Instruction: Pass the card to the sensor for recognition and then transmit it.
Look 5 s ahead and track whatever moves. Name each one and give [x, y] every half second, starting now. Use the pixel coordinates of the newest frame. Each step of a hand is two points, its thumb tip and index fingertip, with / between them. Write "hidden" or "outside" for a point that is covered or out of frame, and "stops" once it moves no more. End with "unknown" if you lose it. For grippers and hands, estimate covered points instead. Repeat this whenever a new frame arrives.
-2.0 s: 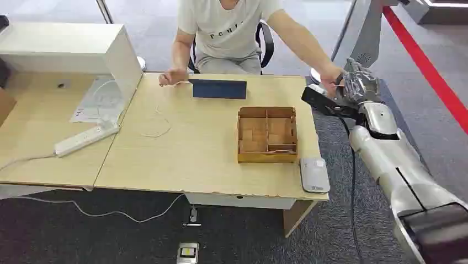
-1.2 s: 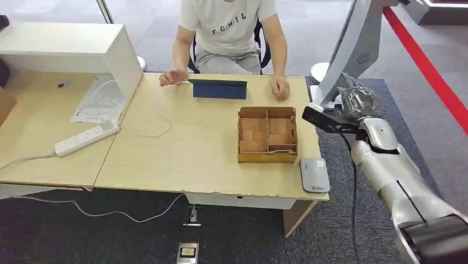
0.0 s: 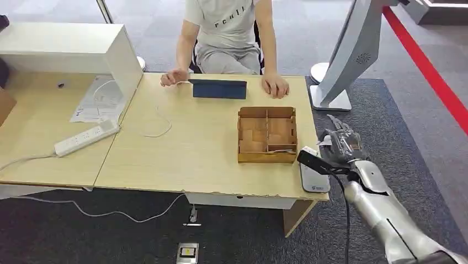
small white card: [325, 141] [324, 145] [320, 162] [322, 168] [315, 143] [309, 116] [305, 83] [307, 84] [302, 84] [290, 84] [271, 84]
robot hand: [324, 145]/[321, 139] [323, 149]/[320, 143] [318, 165]/[315, 158] [320, 171]/[316, 166] [313, 147]/[308, 141] [306, 120]/[301, 113] [301, 88]/[296, 82] [304, 89]/[302, 82] [303, 90]/[299, 81] [312, 89]/[308, 69] [328, 88]/[326, 51]
human hand on the right: [266, 91]/[273, 96] [266, 91]/[273, 96] [266, 91]/[273, 96] [266, 91]/[273, 96] [266, 91]/[273, 96] [267, 87]/[275, 92] [272, 70]/[282, 77] [292, 73]/[299, 82] [293, 82]/[301, 82] [286, 82]/[293, 82] [273, 77]/[279, 82]

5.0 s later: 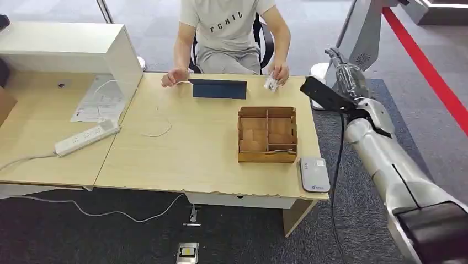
robot hand: [328, 88]/[326, 51] [337, 115]/[335, 79] [347, 142]/[344, 108] [311, 146]/[308, 114] [290, 150]/[288, 120] [290, 151]/[289, 120] [294, 151]/[294, 119] [287, 153]/[285, 123] [285, 154]/[282, 126] [283, 156]/[279, 130] [285, 156]/[281, 131]
human hand on the right: [273, 77]/[279, 82] [269, 82]/[274, 89] [264, 88]/[270, 95] stops

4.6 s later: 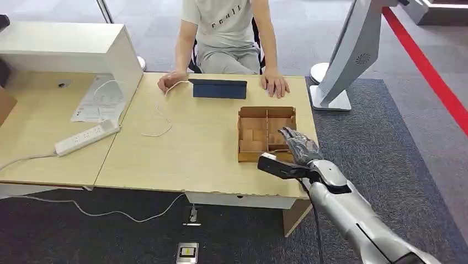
brown card: [281, 153] [281, 153] [281, 153] [284, 153] [288, 153] [286, 145] [282, 123] [278, 108] [274, 93] [272, 88] [272, 76]
robot hand: [282, 156]/[279, 131] [285, 156]/[282, 131] [288, 155]/[285, 132] [289, 156]/[288, 139] [290, 157]/[289, 148] [287, 147]/[285, 139] [282, 122]/[279, 114] [280, 105]/[276, 98] [277, 89]/[273, 82] [275, 90]/[274, 76] [271, 101]/[279, 66]
human hand on the right: [264, 88]/[271, 96] [264, 88]/[271, 96] [264, 88]/[271, 96] [264, 88]/[271, 96] [264, 88]/[271, 96] [264, 88]/[271, 96] [264, 88]/[271, 96] [268, 84]/[274, 90] [272, 79]/[277, 85] [275, 78]/[280, 83] [278, 71]/[282, 78]

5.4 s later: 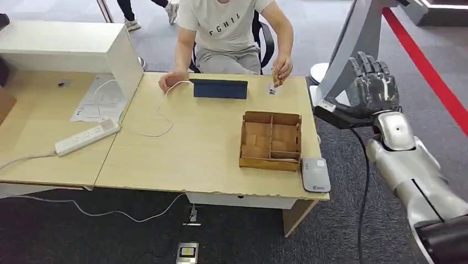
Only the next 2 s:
brown card: [276, 78] [277, 93] [276, 90] [273, 85] [272, 85]
human hand on the right: [274, 74]/[279, 82] [274, 88]/[280, 101] [270, 89]/[279, 101] [272, 83]/[277, 92] [271, 82]/[276, 90]

